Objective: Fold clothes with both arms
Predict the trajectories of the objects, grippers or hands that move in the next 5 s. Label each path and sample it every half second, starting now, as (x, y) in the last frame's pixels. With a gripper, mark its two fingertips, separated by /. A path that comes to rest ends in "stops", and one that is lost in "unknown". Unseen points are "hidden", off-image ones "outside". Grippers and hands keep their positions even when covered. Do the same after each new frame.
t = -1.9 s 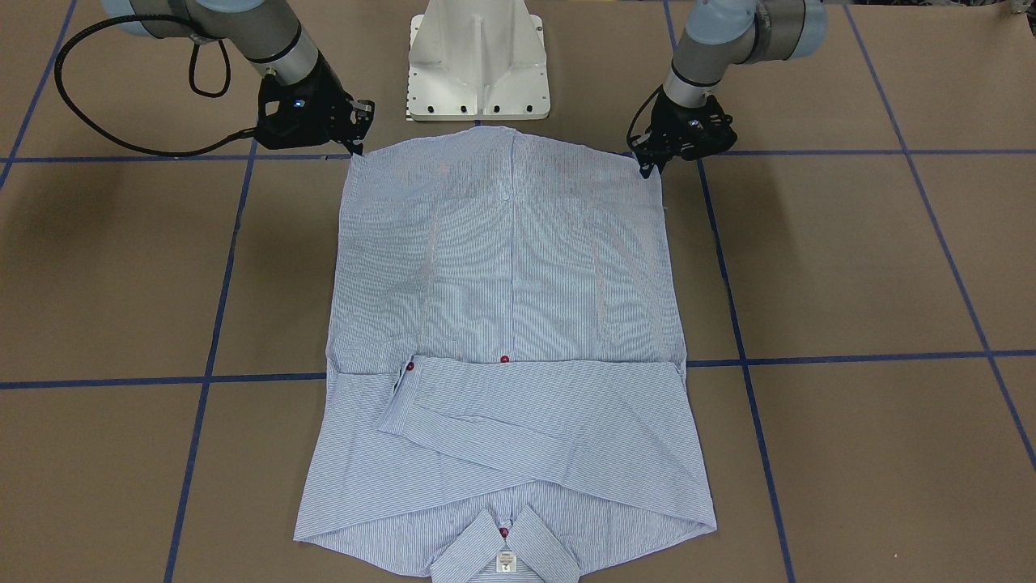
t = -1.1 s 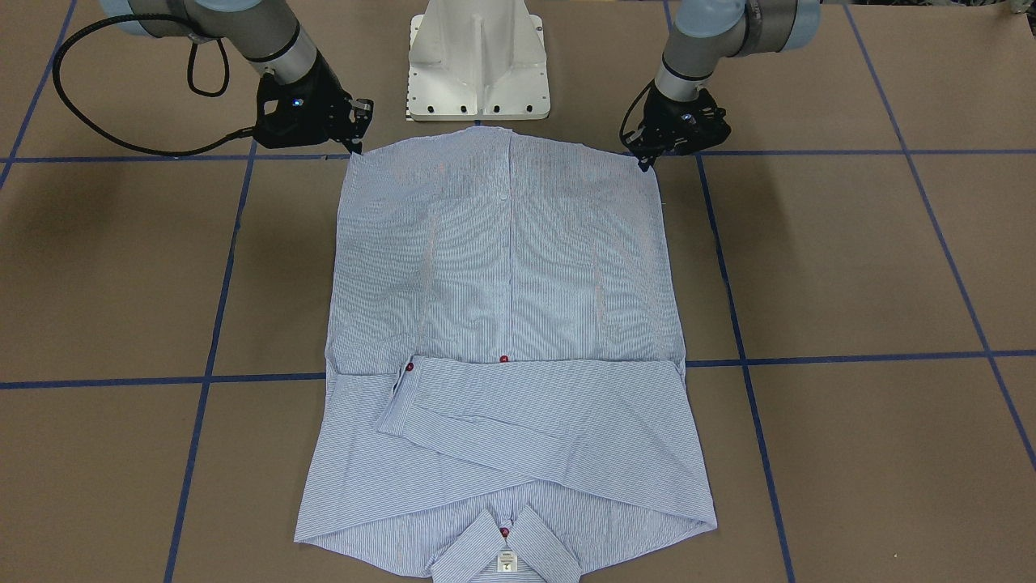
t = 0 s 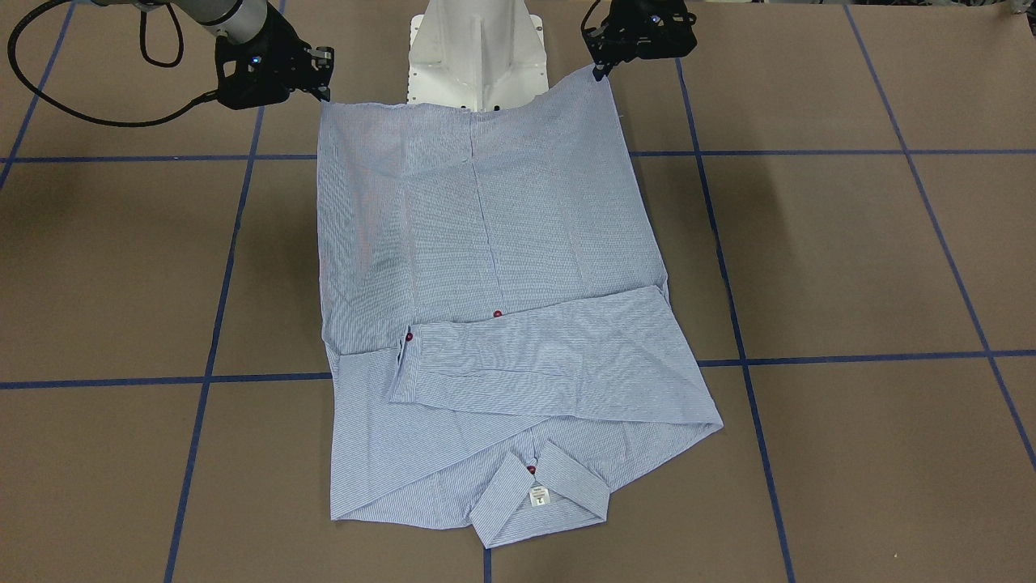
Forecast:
light blue striped shirt: (503, 316) (501, 312) (500, 308) (500, 314) (504, 329) (507, 344) (508, 353) (507, 360) (507, 363) stops
robot's left gripper: (598, 82)/(597, 82) (591, 65)/(591, 65) (599, 84)/(598, 84) (621, 134)/(620, 134) (633, 159)/(633, 159) (641, 223)/(640, 223) (684, 280)/(683, 280) (688, 297)/(688, 297) (701, 293)/(700, 293) (717, 338)/(717, 338) (712, 381)/(712, 381)
robot's right gripper: (328, 100)/(328, 100) (314, 81)/(314, 81) (323, 112)/(323, 112) (322, 164)/(322, 164) (311, 212)/(311, 212) (329, 258)/(329, 258) (318, 311)/(318, 311) (302, 346)/(302, 346) (310, 366)/(310, 366) (321, 405)/(321, 405) (325, 442)/(325, 442)

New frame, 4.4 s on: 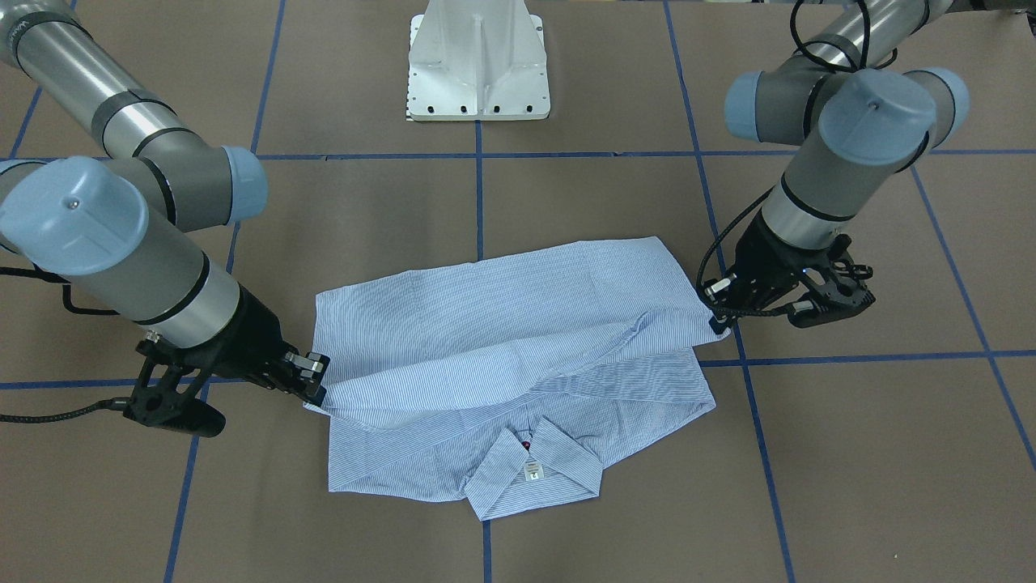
robot's left gripper: (717, 332)/(716, 332) (712, 378)/(712, 379) (719, 396)/(719, 396) (720, 403)/(720, 404) (721, 404)/(719, 404) (751, 401)/(711, 410) (782, 397)/(726, 410) (781, 390)/(724, 402) stops
robot's right gripper: (320, 400)/(320, 400) (324, 439)/(324, 439) (322, 454)/(322, 454) (317, 458)/(317, 458) (317, 458)/(317, 458) (329, 461)/(300, 454) (350, 424)/(292, 414) (343, 347)/(289, 344) (349, 319)/(297, 317) (346, 317)/(307, 315) (328, 317)/(327, 317)

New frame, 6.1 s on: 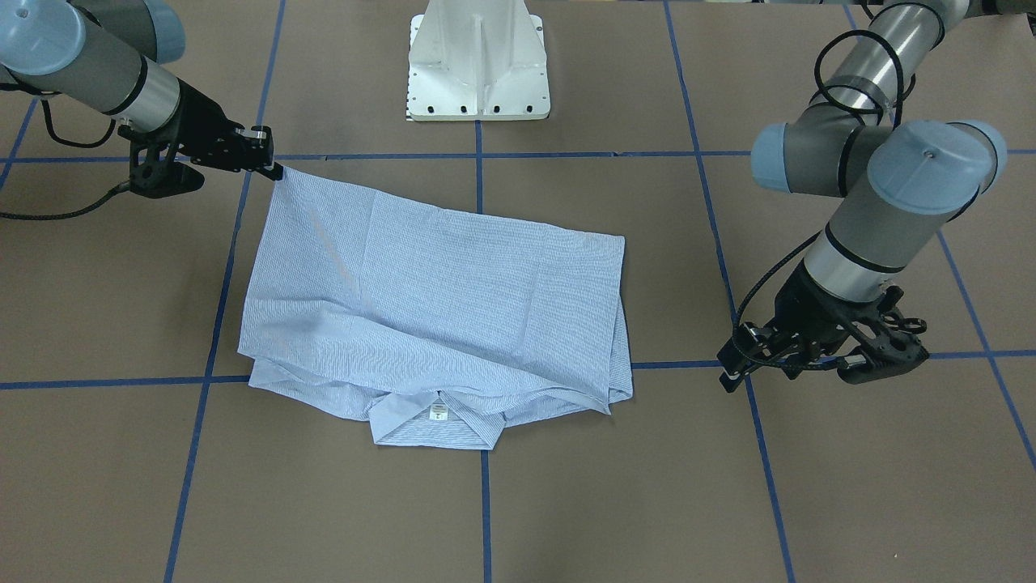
light blue striped shirt: (434, 309) (405, 253) (389, 219) stops
robot's left gripper: (784, 376)/(727, 387) (782, 372)/(724, 382) (779, 370)/(721, 379) (760, 342)/(702, 347) (651, 249)/(600, 252) (587, 203)/(546, 215) (574, 192)/(538, 207) (579, 196)/(545, 212) (579, 197)/(547, 213) (573, 195)/(546, 208) (561, 200)/(553, 204)
robot's right gripper: (282, 178)/(281, 178) (288, 93)/(288, 93) (298, 47)/(298, 47) (313, 66)/(290, 69) (332, 124)/(286, 136) (326, 150)/(278, 164) (326, 152)/(278, 165) (326, 154)/(278, 167) (325, 157)/(277, 169) (323, 160)/(275, 172) (320, 165)/(272, 176)

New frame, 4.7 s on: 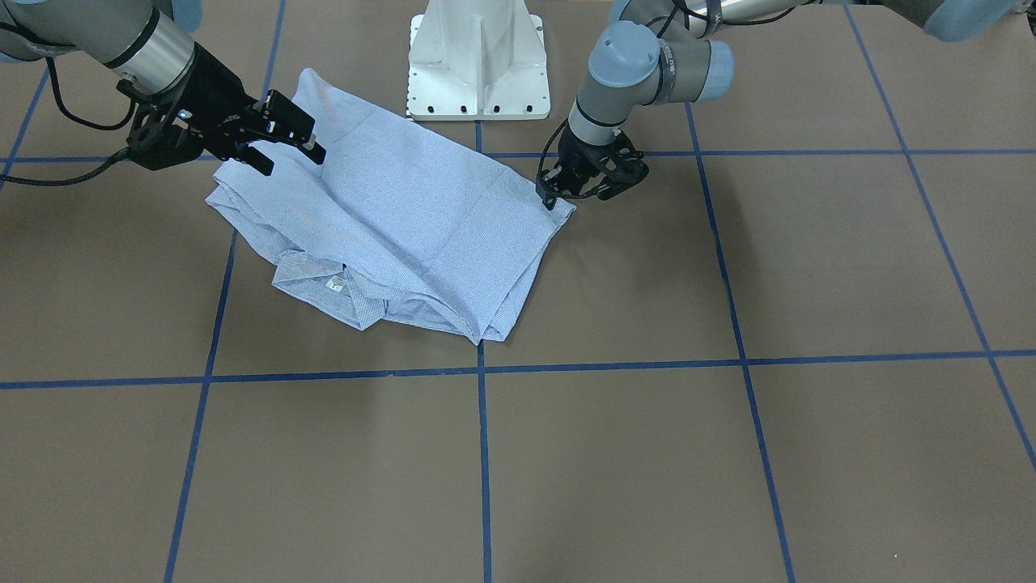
light blue striped shirt: (385, 211) (392, 216) (398, 221) (405, 229) (416, 246) (426, 264) (438, 291) (444, 305) stops
robot's left gripper: (569, 196)/(547, 207) (558, 201)/(555, 202) (558, 202)/(558, 202) (577, 227)/(577, 227) (569, 283)/(569, 283) (585, 344)/(584, 344) (577, 404)/(577, 404) (563, 431)/(563, 431) (561, 430)/(548, 435) (584, 386)/(532, 397) (621, 320)/(573, 326)
robot's right gripper: (321, 163)/(273, 174) (318, 168)/(270, 178) (315, 173)/(267, 181) (314, 173)/(266, 182) (312, 174)/(264, 183) (310, 175)/(263, 183) (308, 177)/(261, 185) (306, 181)/(258, 189) (306, 186)/(257, 194) (338, 186)/(288, 194) (357, 184)/(308, 191)

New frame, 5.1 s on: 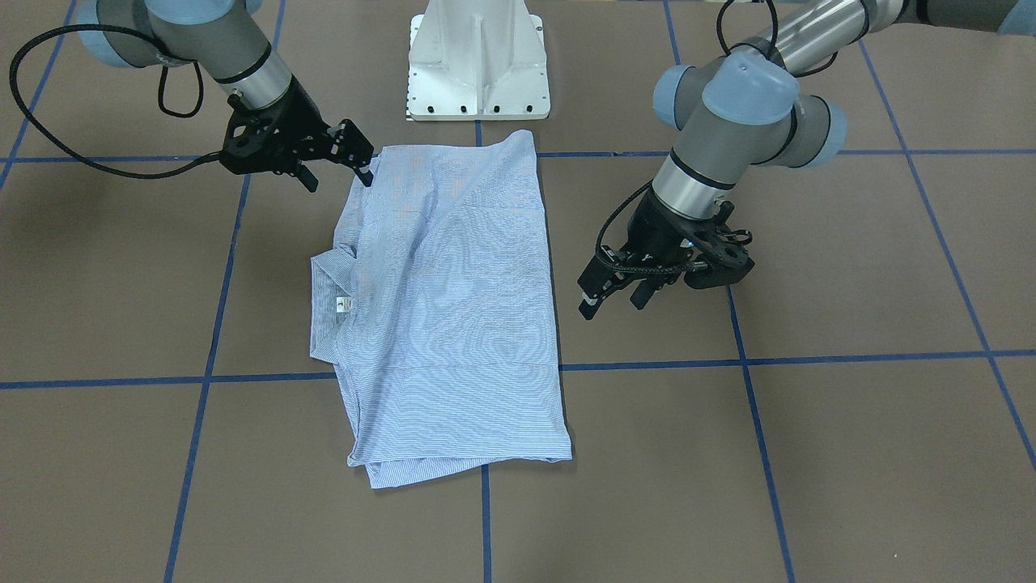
robot's right gripper: (367, 184)/(316, 190) (414, 172)/(361, 175) (410, 177)/(360, 176) (400, 185)/(358, 183) (388, 187)/(361, 185) (377, 186)/(377, 186) (371, 183)/(371, 183) (372, 178)/(372, 178) (387, 175)/(361, 174) (395, 176)/(354, 174) (389, 178)/(362, 177)

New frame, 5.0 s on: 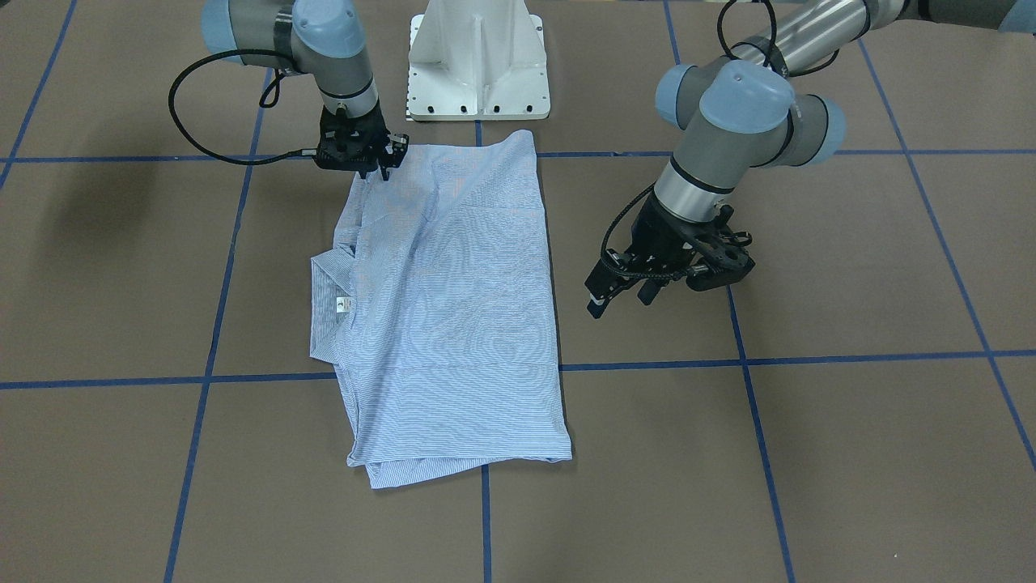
robot's left gripper: (640, 304)/(594, 315) (640, 304)/(593, 315) (640, 304)/(593, 315) (640, 304)/(593, 315) (639, 304)/(592, 314) (635, 301)/(588, 311) (591, 241)/(545, 247) (538, 168)/(498, 175) (528, 143)/(490, 152) (533, 142)/(498, 152) (532, 137)/(499, 148)
robot's right gripper: (389, 178)/(362, 177) (376, 179)/(375, 179) (376, 173)/(376, 173) (362, 156)/(362, 156) (362, 150)/(355, 149) (403, 158)/(361, 156) (434, 152)/(380, 157) stops

